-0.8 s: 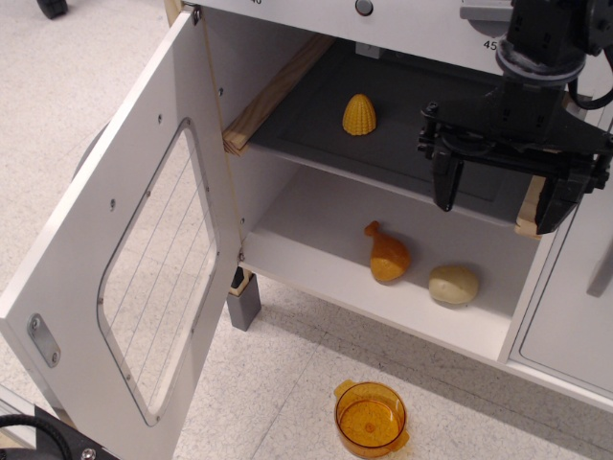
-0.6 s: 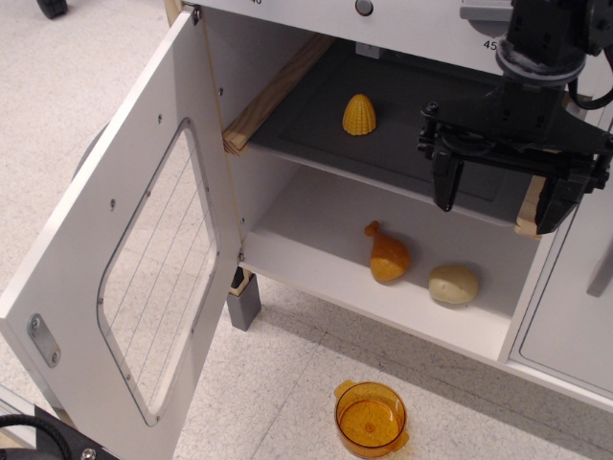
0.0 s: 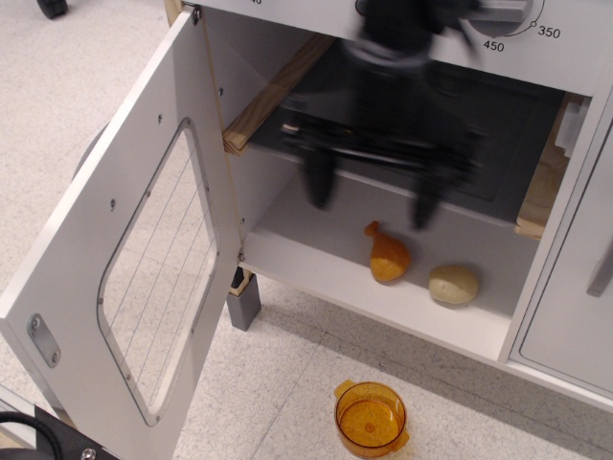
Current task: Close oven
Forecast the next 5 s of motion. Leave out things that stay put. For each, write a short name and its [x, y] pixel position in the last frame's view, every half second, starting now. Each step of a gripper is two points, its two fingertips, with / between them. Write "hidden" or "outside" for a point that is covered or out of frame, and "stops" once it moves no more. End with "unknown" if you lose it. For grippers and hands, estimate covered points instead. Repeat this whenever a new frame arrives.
white oven door with window and gray handle: [134, 266] [134, 266] [134, 266] [134, 266] [176, 264] [240, 256] [320, 233] [348, 215] [347, 215] [347, 215] [357, 202]
black two-finger gripper: [320, 208]/[420, 229] [146, 187]/[243, 209] [101, 191]/[194, 207] [56, 196]/[146, 206] [113, 206]/[204, 209] [205, 211]/[294, 207] [312, 182]/[395, 171] [373, 160]/[469, 156] [332, 205]/[423, 219] [355, 241]/[440, 263] [394, 231]/[476, 248]

